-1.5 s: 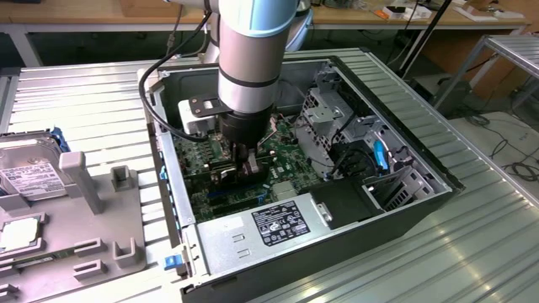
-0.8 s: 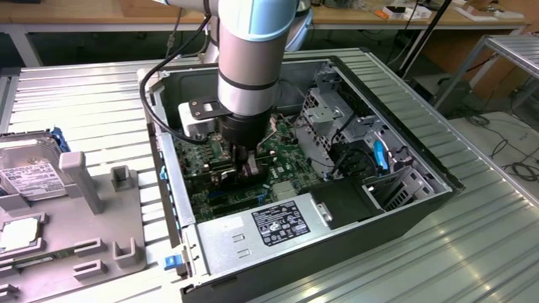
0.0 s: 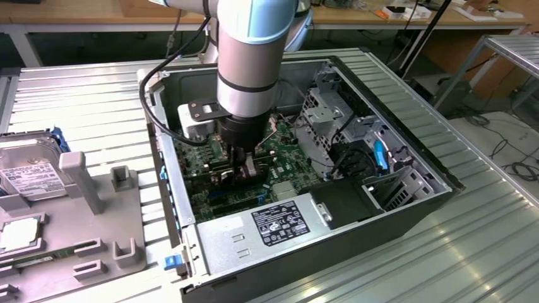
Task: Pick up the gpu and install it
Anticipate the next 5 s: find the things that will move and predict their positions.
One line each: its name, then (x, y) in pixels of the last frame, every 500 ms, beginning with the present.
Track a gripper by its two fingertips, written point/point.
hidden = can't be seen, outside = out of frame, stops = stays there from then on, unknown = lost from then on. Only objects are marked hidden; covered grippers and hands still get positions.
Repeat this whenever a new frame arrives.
gripper: (235, 172)/(238, 182) (233, 163)/(241, 185) (232, 155)/(240, 176) (233, 160)/(237, 171) (235, 165)/(235, 165) stops

